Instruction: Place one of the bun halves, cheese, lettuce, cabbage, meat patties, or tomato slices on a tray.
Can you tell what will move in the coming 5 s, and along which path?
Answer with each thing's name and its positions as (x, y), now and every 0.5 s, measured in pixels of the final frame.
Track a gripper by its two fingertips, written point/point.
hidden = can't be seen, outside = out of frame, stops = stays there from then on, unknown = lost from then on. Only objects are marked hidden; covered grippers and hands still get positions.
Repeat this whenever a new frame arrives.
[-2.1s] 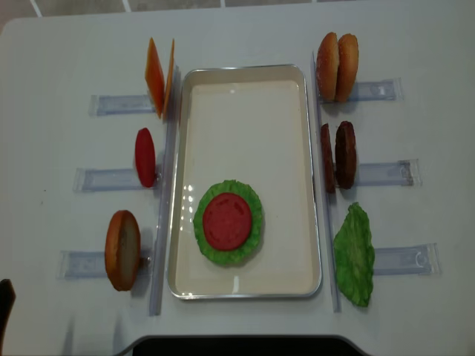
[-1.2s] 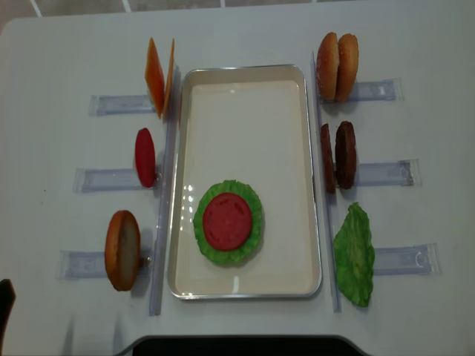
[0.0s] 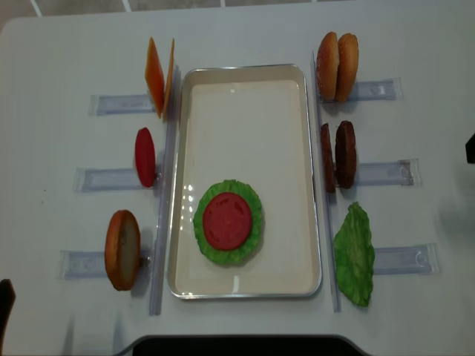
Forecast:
right gripper: (469, 162)/(474, 169) (448, 127)/(473, 134) (388, 132)/(429, 137) (332, 137)/(383, 140) (295, 143)/(345, 142) (292, 151)/(343, 147) (291, 156)/(340, 151) (295, 159)/(339, 153) (307, 158)/(337, 153) (322, 152)/(334, 150) (325, 147)/(335, 145)

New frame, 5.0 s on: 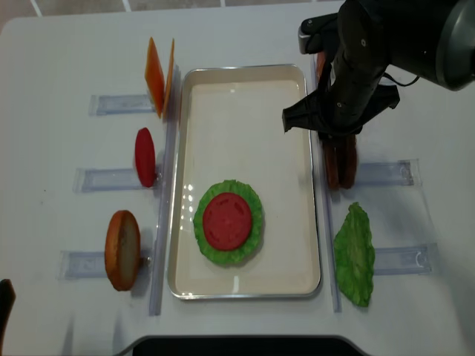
brown meat patty: (330, 154) (282, 168) (235, 182) (205, 194) (207, 205) (216, 215) (217, 217) (217, 215) (225, 217) stops
right gripper: (325, 146)/(335, 145) (280, 158)/(284, 155) (236, 170)/(232, 166) (208, 182)/(201, 177) (210, 193)/(204, 188) (219, 203)/(214, 197) (220, 204)/(215, 199) (220, 203)/(215, 198) (226, 203)/(222, 195) (261, 161)/(258, 152) (326, 120)/(334, 114)

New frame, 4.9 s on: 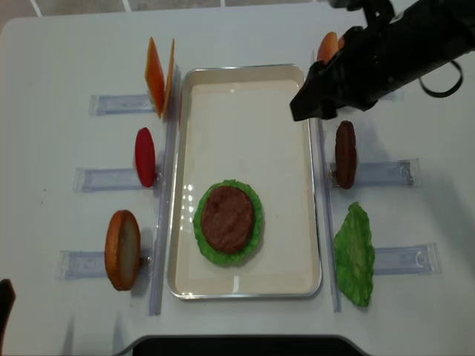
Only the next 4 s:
right gripper: (295, 119)/(292, 110) (423, 122)/(468, 127) (467, 151)/(474, 157) outside outside outside outside outside outside

